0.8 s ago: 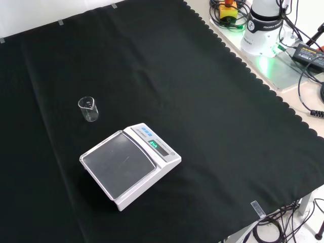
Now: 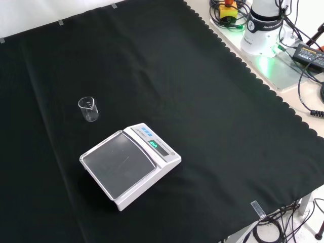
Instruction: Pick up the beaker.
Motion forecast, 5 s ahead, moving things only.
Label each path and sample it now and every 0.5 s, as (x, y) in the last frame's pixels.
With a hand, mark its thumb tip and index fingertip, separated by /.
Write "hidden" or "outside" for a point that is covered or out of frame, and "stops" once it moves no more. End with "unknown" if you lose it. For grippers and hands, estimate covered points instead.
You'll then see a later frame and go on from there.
white five-fingered robot hand: outside outside outside (104, 39)/(66, 27) (95, 62)/(59, 53) (88, 84)/(55, 77) (92, 97)/(60, 92) (96, 110)/(65, 104) (99, 114)/(70, 109) (100, 116)/(69, 110) (104, 116)/(79, 109)

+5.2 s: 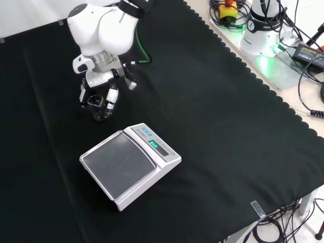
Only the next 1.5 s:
clear glass beaker: (97, 108) (92, 88) (103, 70) (111, 55)
white five-fingered robot hand: (106, 115)/(86, 109) (102, 99)/(79, 87) (115, 79)/(89, 71) (126, 64)/(97, 58)

